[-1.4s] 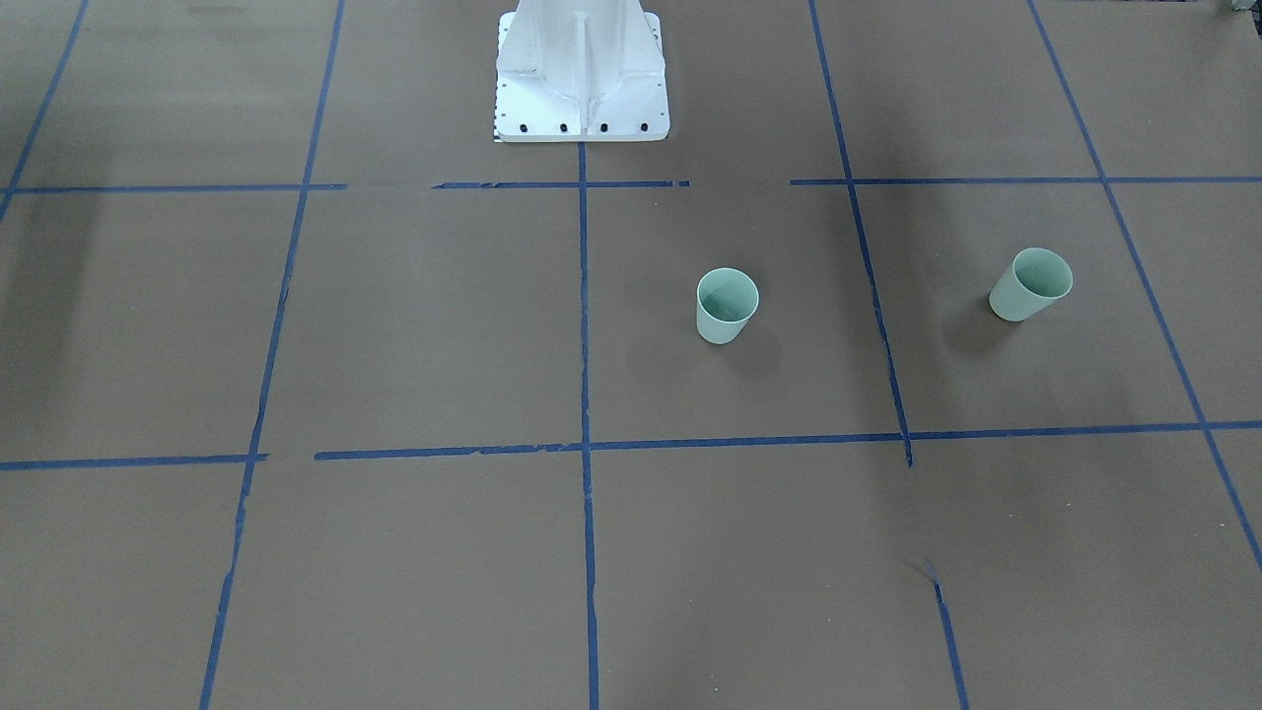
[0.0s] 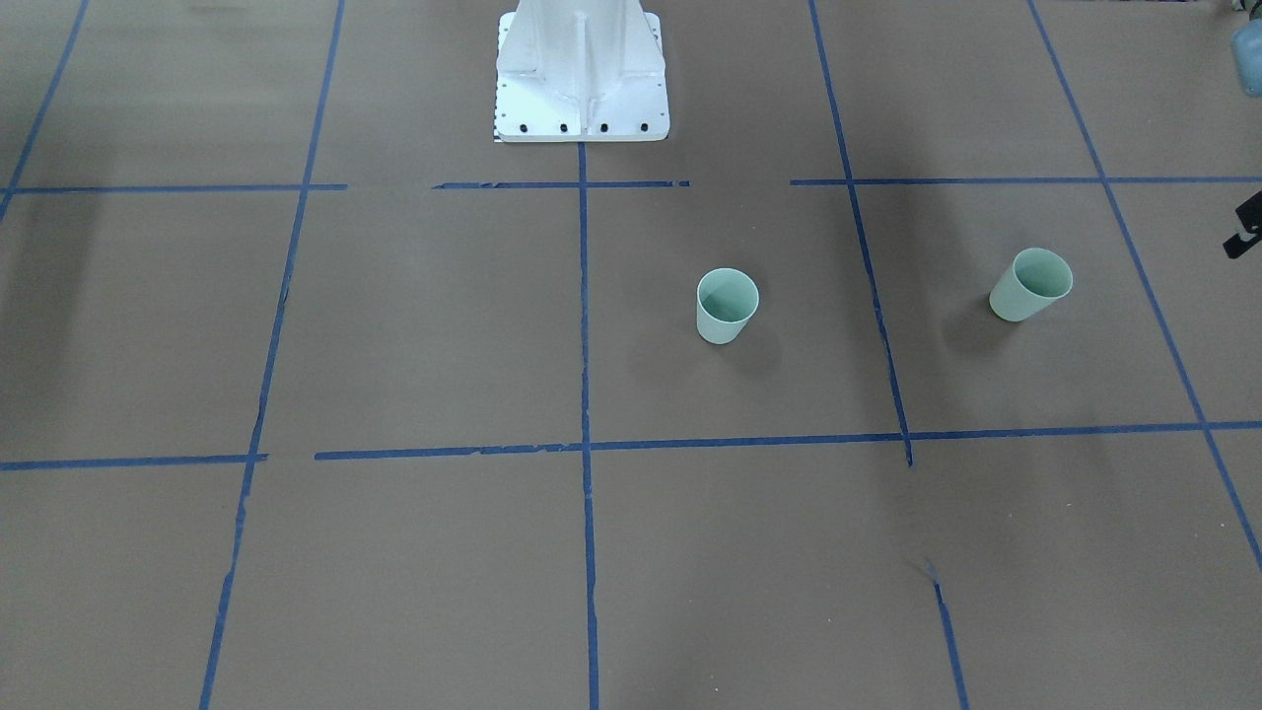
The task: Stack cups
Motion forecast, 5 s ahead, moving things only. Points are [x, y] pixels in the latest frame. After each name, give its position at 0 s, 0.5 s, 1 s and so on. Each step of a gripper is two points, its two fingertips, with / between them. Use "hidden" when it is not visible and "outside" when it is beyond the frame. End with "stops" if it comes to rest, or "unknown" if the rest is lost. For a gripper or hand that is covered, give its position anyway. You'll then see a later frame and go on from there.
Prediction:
mint green cup: [1029, 284] [1029, 284] [1029, 284] [1025, 280] [1013, 269] [1002, 259] [941, 261] [842, 272] [766, 282] [747, 289] [728, 296]
robot's left gripper: outside/[1227, 253] [1187, 289]/[1121, 284] [1113, 289]/[1051, 287] [1091, 282]/[1035, 281] [1056, 283]/[1054, 283] [1041, 263]/[1039, 263] [985, 256]/[983, 257] [847, 262]/[846, 262] [789, 269]/[788, 270] [768, 260]/[767, 261] [779, 255]/[753, 265]

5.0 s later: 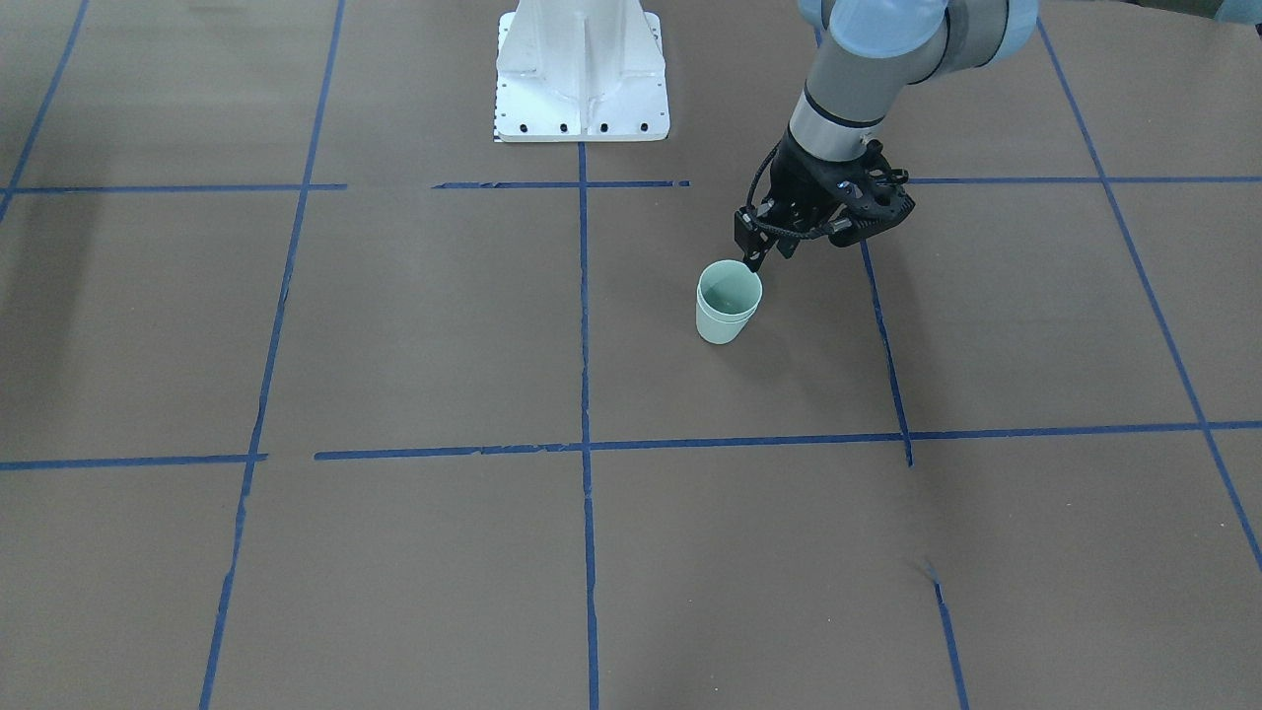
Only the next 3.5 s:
robot's left gripper: [779, 255]/[753, 265] [823, 248]/[762, 264] [1012, 268]/[942, 267] outside/[1184, 251] outside stops

